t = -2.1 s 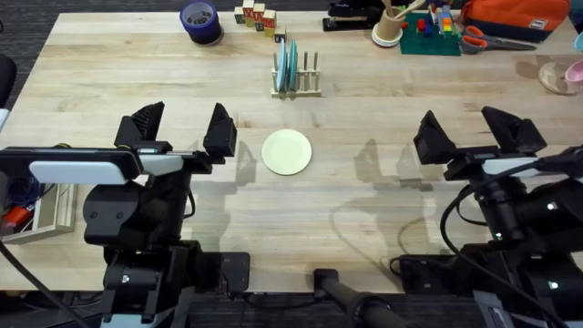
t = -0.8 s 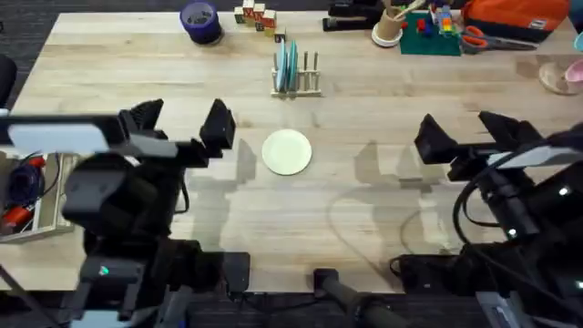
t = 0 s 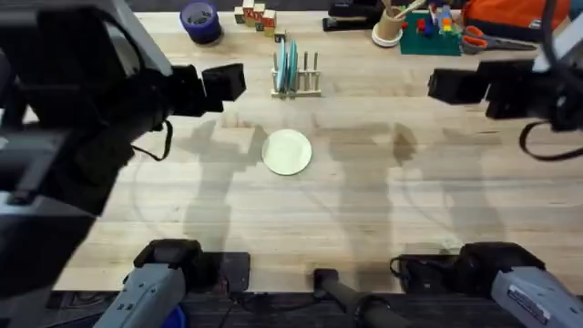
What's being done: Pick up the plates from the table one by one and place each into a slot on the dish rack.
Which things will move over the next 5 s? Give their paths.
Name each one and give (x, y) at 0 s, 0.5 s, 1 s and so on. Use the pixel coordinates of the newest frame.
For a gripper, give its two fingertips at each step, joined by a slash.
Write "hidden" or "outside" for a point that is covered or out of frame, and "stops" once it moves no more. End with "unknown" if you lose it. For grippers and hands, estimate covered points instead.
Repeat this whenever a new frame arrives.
robot's left gripper: (180, 67)/(230, 67) (175, 60)/(227, 60) (181, 60)/(232, 60) (192, 61)/(240, 57) (210, 88)/(251, 68) (232, 77)/(234, 76) (251, 73)/(251, 73) (255, 87)/(255, 87) (264, 88)/(264, 88) (267, 102)/(267, 101) (256, 107)/(256, 107)

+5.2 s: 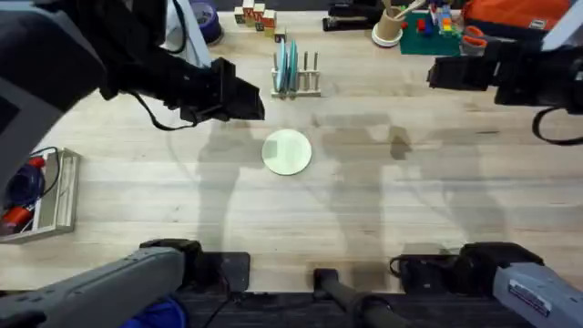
robot's left gripper: (260, 113)/(260, 113) (267, 107)/(267, 107) (266, 112)/(266, 112) (267, 122)/(267, 122) (267, 132)/(267, 132) (269, 146)/(269, 146) (274, 152)/(274, 152) stops
robot's right gripper: (435, 76)/(484, 80) (431, 80)/(480, 83) (431, 80)/(480, 83) (431, 80)/(480, 83) (431, 80)/(480, 83) (431, 80)/(480, 83) (431, 80)/(480, 83) (431, 80)/(480, 83) (431, 80)/(480, 83) (431, 79)/(475, 94) (395, 96)/(431, 111)

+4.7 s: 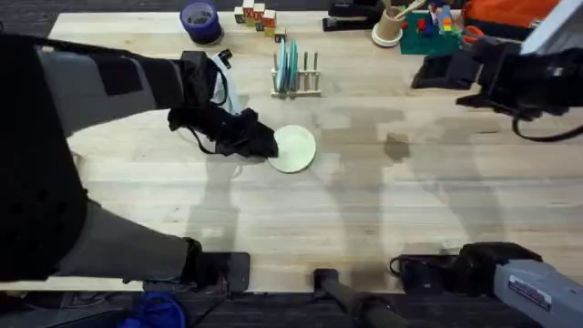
robot's right gripper: (419, 84)/(460, 99) (381, 94)/(413, 111) (351, 104)/(377, 120) (326, 120)/(352, 134) (314, 125)/(342, 138) (313, 125)/(341, 139) (307, 131)/(337, 142) (300, 133)/(329, 146) (284, 135)/(313, 144) (280, 135)/(309, 145) (279, 137)/(308, 145)

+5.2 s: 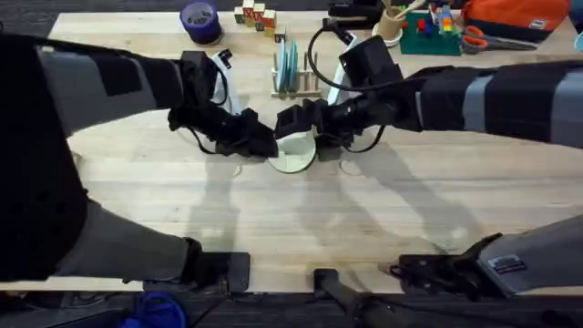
pale green plate: (291, 149) (291, 149) (291, 149) (289, 151) (288, 152) (287, 154) (284, 156) (284, 156) (284, 157) (285, 157) (308, 118)
robot's left gripper: (274, 152)/(274, 152) (274, 152)/(274, 152) (274, 152)/(274, 152) (273, 152)/(273, 152) (273, 152)/(273, 152) (270, 152)/(270, 152) (256, 134)/(256, 134) (235, 123)/(235, 123) (214, 126)/(254, 120) stops
robot's right gripper: (279, 137)/(307, 146) (279, 142)/(306, 148) (284, 147)/(303, 150) (292, 157)/(292, 157) (292, 157)/(292, 157) (290, 159)/(290, 159) (288, 161)/(288, 161) (288, 162)/(288, 162) (288, 162)/(288, 162) (289, 162)/(289, 162) (314, 140)/(314, 140)

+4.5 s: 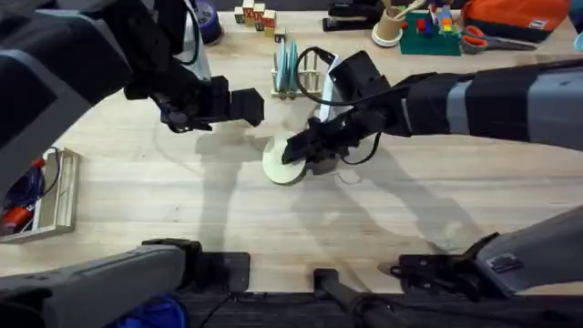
pale green plate: (285, 157) (308, 118) (327, 81) (330, 50) (333, 20) (323, 21) (322, 19) (313, 21) (317, 17) (316, 25) (315, 37)
robot's right gripper: (289, 162)/(289, 162) (314, 140)/(314, 140) (337, 78)/(337, 78) (344, 38)/(345, 38) (342, 16)/(342, 16) (334, 18)/(334, 18) (333, 15)/(333, 15) (325, 17)/(325, 17) (333, 7)/(333, 7) (329, 24)/(329, 24) (323, 45)/(323, 45)

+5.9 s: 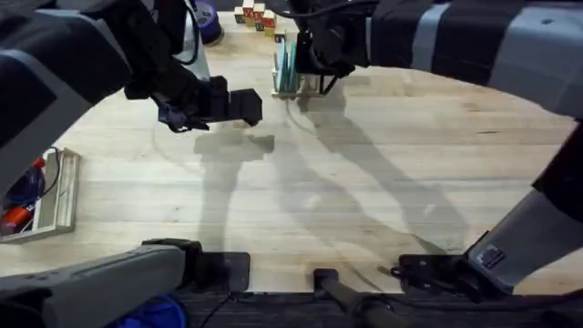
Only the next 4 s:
robot's right gripper: (319, 61)/(319, 61) (318, 68)/(318, 68) (318, 71)/(318, 71) (313, 71)/(323, 71) (312, 71)/(324, 71) (309, 58)/(322, 59) (307, 36)/(320, 37) (287, 15)/(333, 17) outside

